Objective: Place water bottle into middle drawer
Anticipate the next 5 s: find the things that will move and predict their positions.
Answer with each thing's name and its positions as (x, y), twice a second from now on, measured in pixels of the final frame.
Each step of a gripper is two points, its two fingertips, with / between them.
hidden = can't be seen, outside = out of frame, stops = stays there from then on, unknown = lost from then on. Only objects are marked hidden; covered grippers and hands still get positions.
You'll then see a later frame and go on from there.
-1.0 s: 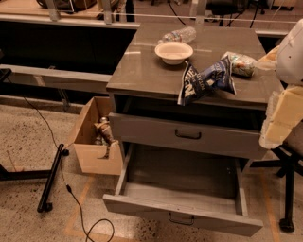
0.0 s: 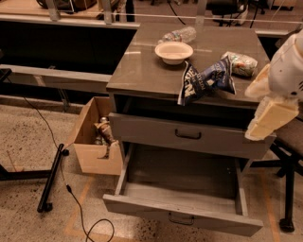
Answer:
robot gripper with yellow fingers: (248, 137)/(247, 94) (231, 145)/(233, 132) (225, 149)/(227, 142) (220, 157)/(223, 150) (207, 180)/(210, 174) (189, 198)/(192, 192) (172, 214)/(174, 207) (172, 212)/(174, 206) (169, 211)/(171, 206) (162, 212)/(164, 207) (157, 217)/(159, 211)

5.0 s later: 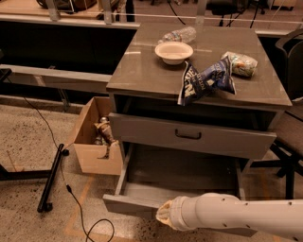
gray drawer with black handle: (182, 188) (182, 188) (182, 188) (182, 185) (182, 181) (183, 175) (183, 169) (183, 165) (183, 162) (183, 159) (183, 158)
robot gripper with yellow fingers: (157, 217)/(159, 211) (152, 220)/(154, 215) (150, 219)/(152, 214) (150, 213)/(153, 208) (153, 205)/(156, 200) (156, 195)/(159, 191) (160, 186)/(162, 181) (159, 179)/(162, 174) (158, 172)/(161, 167) (158, 169)/(161, 164) (159, 167)/(162, 162)

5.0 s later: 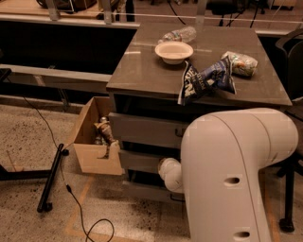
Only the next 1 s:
robot gripper with yellow fingers: (159, 167)/(162, 162) (158, 169)/(161, 165) (154, 174)/(156, 170)

